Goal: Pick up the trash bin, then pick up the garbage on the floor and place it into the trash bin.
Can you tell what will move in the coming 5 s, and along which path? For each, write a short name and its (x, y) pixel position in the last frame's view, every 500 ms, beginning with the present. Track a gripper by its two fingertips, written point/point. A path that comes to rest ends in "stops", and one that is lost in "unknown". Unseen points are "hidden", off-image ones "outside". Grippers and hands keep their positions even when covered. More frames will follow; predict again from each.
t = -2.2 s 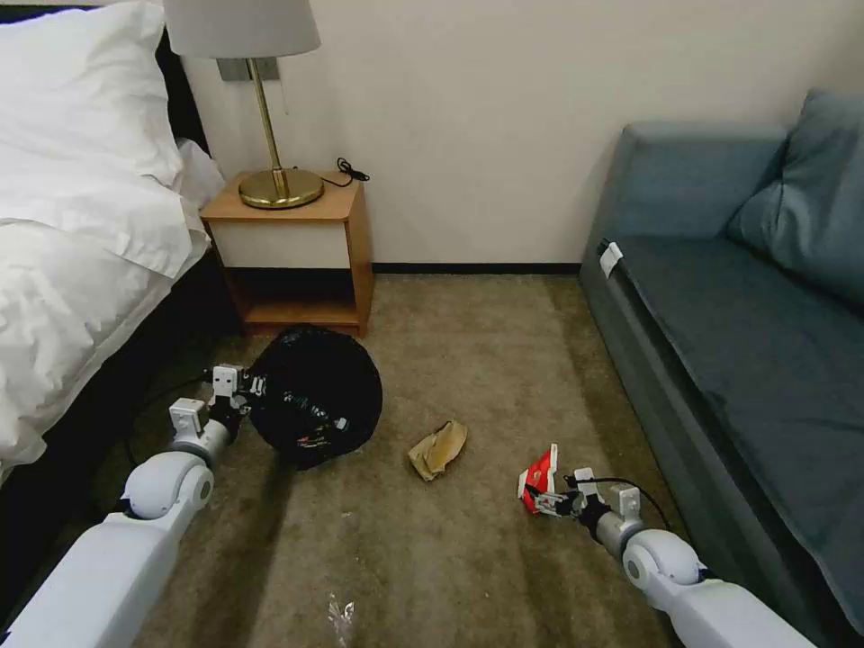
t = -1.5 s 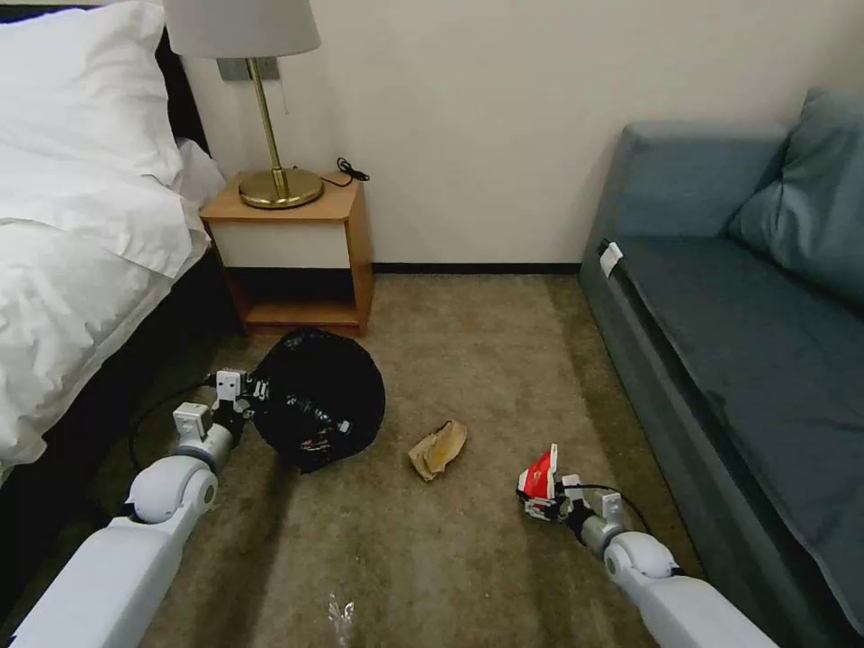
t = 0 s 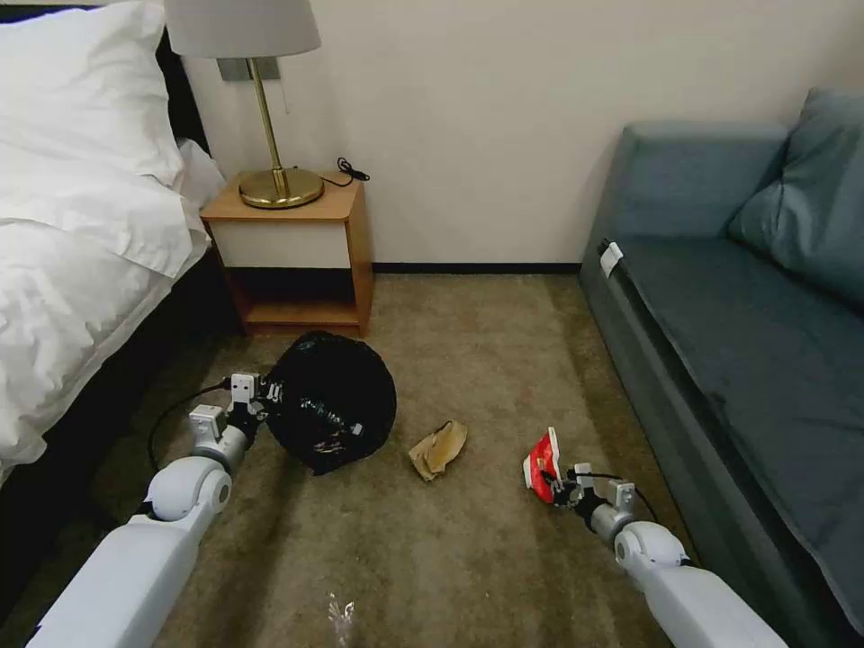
white trash bin with black liner: (331, 402) (343, 400) (354, 394) (347, 390) (347, 392) (330, 393) (323, 390) stops
crushed red and white paper cup: (543, 467) (522, 392) (429, 325) (354, 374) (342, 417) (312, 421) stops
robot's left gripper: (282, 372)/(285, 372) (296, 371)/(298, 371) (307, 366)/(309, 367) (301, 362)/(303, 362) (301, 364)/(303, 364) (280, 368)/(282, 368) (274, 363)/(276, 363) stops
robot's right gripper: (543, 476)/(542, 476) (524, 404)/(524, 404) (433, 338)/(433, 338) (356, 389)/(356, 389) (363, 388)/(344, 397) (423, 352)/(387, 358) (461, 404)/(423, 410) (457, 438)/(420, 447) (444, 446)/(407, 457) (440, 450)/(404, 463) (430, 459)/(410, 466)

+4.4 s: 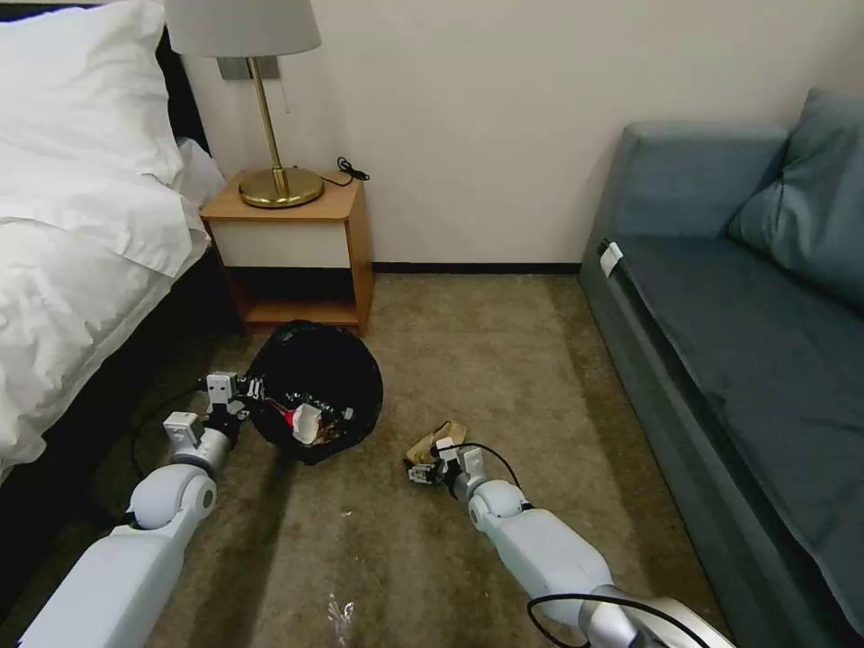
white trash bin with black liner: (313, 392) (317, 391) (319, 390) (317, 390) (315, 390) (315, 389) (319, 388) (325, 383) (324, 379) (328, 381) (312, 370)
crushed red and white paper cup: (300, 421) (305, 420) (307, 420) (305, 419) (302, 418) (304, 418) (308, 417) (315, 413) (315, 412) (315, 412) hidden
crumpled brown paper: (436, 450) (434, 452) (432, 448) (429, 435) (427, 421) (447, 374) (438, 326) (368, 341) (309, 370) (321, 416) (313, 396)
robot's left gripper: (264, 365)/(266, 366) (269, 364)/(271, 364) (270, 364)/(272, 364) (270, 366)/(272, 366) (266, 364)/(268, 364) (265, 364)/(267, 364) (270, 364)/(272, 364) (277, 359)/(279, 359) (277, 356)/(279, 356) (279, 357)/(281, 356) (261, 359)/(263, 359)
robot's right gripper: (442, 449)/(406, 462) (431, 457)/(408, 465) (420, 464)/(416, 465) (420, 464)/(420, 464) (426, 432)/(426, 432) (451, 386)/(451, 386) (449, 334)/(449, 334) (389, 353)/(389, 353) (331, 387)/(331, 387) (345, 391)/(333, 397) (398, 325)/(373, 331)

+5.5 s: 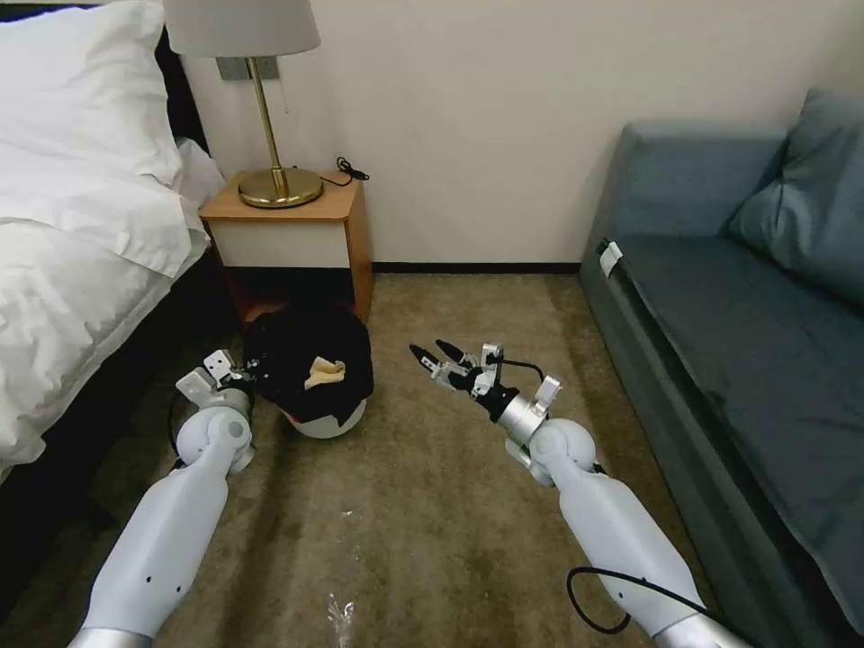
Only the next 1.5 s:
white trash bin with black liner: (309, 370) (302, 389) stops
robot's left gripper: (256, 361)/(258, 360) (252, 380)/(254, 379) (238, 384)/(256, 372) (215, 378)/(259, 360)

